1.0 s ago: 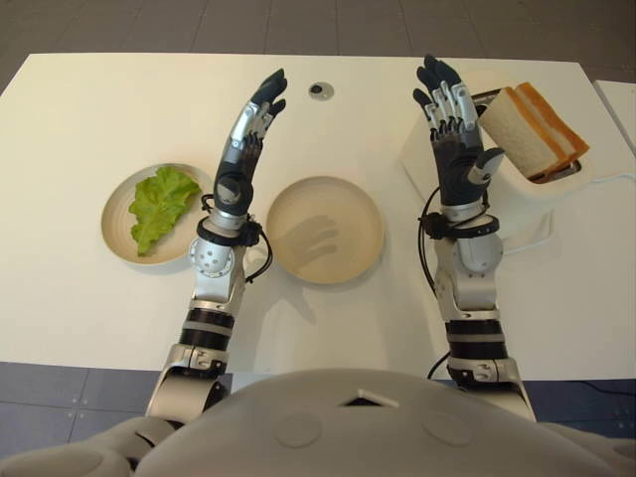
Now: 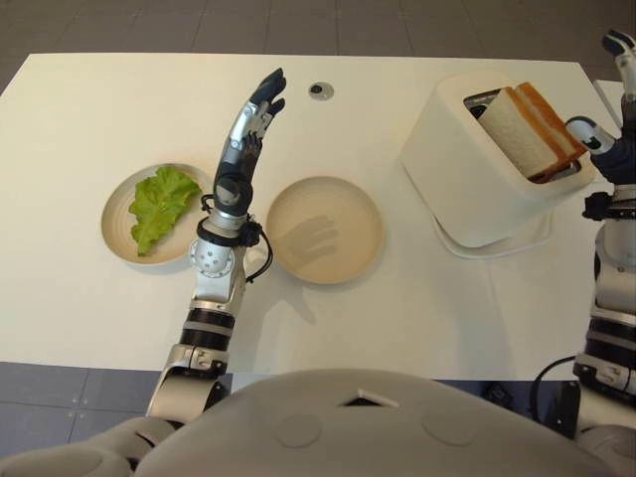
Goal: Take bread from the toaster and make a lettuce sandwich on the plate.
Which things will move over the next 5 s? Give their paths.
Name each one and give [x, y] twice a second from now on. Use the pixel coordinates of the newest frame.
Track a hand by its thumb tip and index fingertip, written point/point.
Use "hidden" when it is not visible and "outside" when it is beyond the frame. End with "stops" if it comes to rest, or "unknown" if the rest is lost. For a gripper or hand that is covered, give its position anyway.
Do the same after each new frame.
white bread slice: [543, 133] [543, 133] [543, 133] [538, 125] [544, 123] [544, 121] [546, 80] [511, 80] [322, 244] stops
green lettuce leaf: [161, 206] [161, 206] [161, 206] [161, 206] [161, 206] [161, 206] [161, 206] [161, 206] [161, 206] [152, 210] [167, 177]
round beige plate: [325, 230] [325, 230] [325, 230] [325, 230] [325, 230] [325, 230] [325, 230] [324, 233] [322, 249] stops
round cream plate: [161, 214] [161, 214] [161, 214] [161, 214] [161, 214] [161, 214] [161, 214] [161, 214] [161, 214] [148, 218] [146, 217]
left robot hand: [226, 193]/[281, 70] [227, 191]/[282, 70] [228, 191]/[283, 71] [228, 191]/[283, 72] [228, 193]/[283, 73] [229, 195]/[284, 74] [211, 180]/[256, 57] [193, 173]/[221, 61] [172, 196]/[156, 145] [179, 220]/[170, 187] [180, 190]/[186, 167]
right robot hand: [568, 124]/[606, 37] [591, 147]/[581, 102] [553, 149]/[560, 105] [578, 139]/[580, 122] [598, 134]/[582, 89] [548, 137]/[564, 110] [593, 89]/[599, 85] [581, 80]/[578, 88] [336, 231]/[338, 207] [351, 223]/[324, 192] [376, 202]/[340, 163]

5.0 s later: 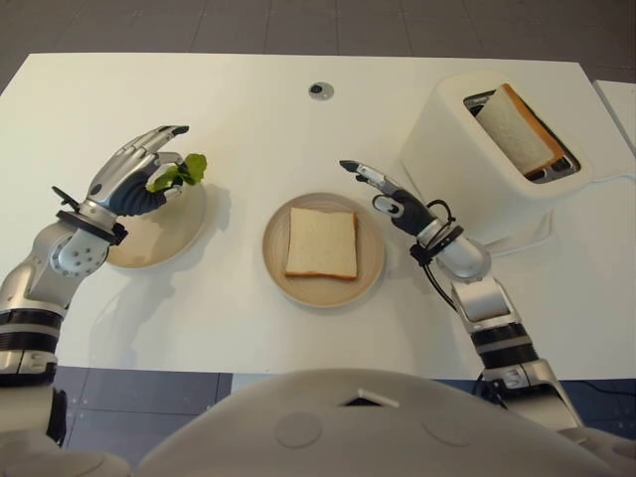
white bread slice: [322, 242] [326, 241] [329, 240] [330, 240] [331, 240] [332, 240] [331, 240] [330, 240] [337, 240] [332, 231] [326, 210]
white bread slice: [518, 134] [518, 134] [524, 124] [539, 98] [554, 73] [527, 85] [439, 154] [351, 223] [339, 241] [332, 233] [326, 211]
green lettuce leaf: [167, 177] [268, 207] [330, 226] [333, 229] [336, 232] [337, 233] [334, 231] [331, 230] [335, 228] [328, 219] [324, 200]
round beige plate: [324, 249] [327, 247] [329, 246] [330, 246] [331, 246] [331, 246] [330, 245] [329, 245] [337, 243] [331, 234] [325, 213]
left robot hand: [180, 190]/[186, 167] [282, 226]/[291, 207] [341, 248]/[354, 223] [336, 248]/[353, 204] [332, 248]/[353, 185] [325, 254]/[353, 183] [316, 271]/[353, 205] [307, 288]/[354, 228] [315, 300]/[358, 243] [300, 277]/[345, 208] [290, 250]/[327, 188]
right robot hand: [376, 202]/[340, 163] [489, 175]/[406, 104] [563, 146]/[467, 69] [578, 114]/[521, 71] [594, 81]/[576, 73] [565, 86]/[569, 93] [469, 148]/[472, 141] [374, 209]/[374, 188] [367, 212]/[369, 161] [410, 183]/[385, 131] [408, 186]/[375, 149]

